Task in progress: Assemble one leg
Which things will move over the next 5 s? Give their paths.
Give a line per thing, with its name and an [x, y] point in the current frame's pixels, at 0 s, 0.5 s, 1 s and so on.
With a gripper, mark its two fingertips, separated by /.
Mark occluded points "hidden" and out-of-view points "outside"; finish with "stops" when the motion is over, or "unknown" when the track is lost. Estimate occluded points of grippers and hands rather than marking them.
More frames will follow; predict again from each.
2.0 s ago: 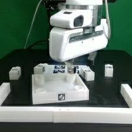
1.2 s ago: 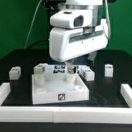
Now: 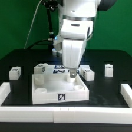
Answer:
white square tabletop: [59, 88] [59, 88] [59, 88] [59, 88] [59, 88] [61, 89] [61, 89] [67, 92] [79, 95] [91, 97] [94, 97]
gripper: [72, 76]/[75, 67] [69, 76]/[65, 68] [66, 77]/[61, 68] [59, 81]/[55, 72] [60, 82]/[56, 74] [57, 78]/[57, 77] [57, 78]/[57, 77] [64, 80]/[63, 79] [80, 85]/[79, 84] [93, 87]/[93, 86] [96, 87]/[96, 86]

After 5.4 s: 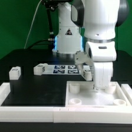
gripper: [96, 89]/[95, 85] [97, 92]/[94, 82] [96, 86]/[94, 77] [94, 68]/[95, 62] [92, 68]/[98, 62] [93, 65]/[111, 63] [98, 63]/[117, 64] [95, 64]/[113, 65] [100, 60]/[117, 60] [100, 62]/[117, 62] [102, 67]/[119, 67]

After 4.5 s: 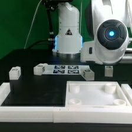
white table leg with tags: [109, 71] [109, 71] [109, 71] [109, 71] [109, 61] [110, 55] [109, 53] [110, 50] [111, 49] [116, 51] [119, 56]
gripper: [100, 62]/[117, 62] [102, 67]/[119, 67] [102, 69]/[116, 69] [105, 69]/[112, 69] [105, 64]/[112, 63] [106, 49]/[114, 49] [107, 53]/[115, 52] [105, 48]/[114, 47] [103, 46]/[112, 45] [111, 51]/[120, 50] [112, 52]/[122, 51]

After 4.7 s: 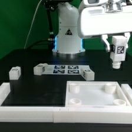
white square tabletop: [96, 97] [96, 97] [96, 97] [96, 97] [96, 97] [96, 97] [96, 97] [96, 97] [99, 97] stops
white table leg with tags: [119, 52] [119, 59] [120, 67] [121, 72] [121, 77] [122, 82] [121, 87] [121, 91] [124, 91] stops
gripper: [112, 51]/[122, 50] [111, 53]/[120, 53] [111, 66]/[121, 65] [113, 70]/[123, 69] [114, 74]/[124, 73] [114, 82]/[124, 81] [114, 86]/[124, 84] [114, 91]/[124, 89] [115, 92]/[128, 90] [109, 93]/outside [111, 81]/outside

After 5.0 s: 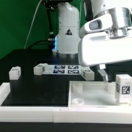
gripper: [111, 81]/outside [110, 82]/outside [111, 81]/outside [116, 87]/[131, 84] [118, 86]/[129, 84] [119, 85]/[130, 88] [122, 84]/[130, 89] [113, 86]/outside [115, 89]/outside [119, 89]/outside [120, 88]/[131, 87]

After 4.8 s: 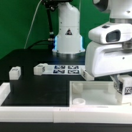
gripper: [121, 88]/[131, 86] [119, 87]/[131, 89] [122, 86]/[129, 90] [119, 83]/outside [113, 88]/outside [112, 90]/outside [119, 89]/[131, 89] [119, 87]/[127, 91] [119, 86]/[131, 93] [114, 86]/outside [111, 91]/outside

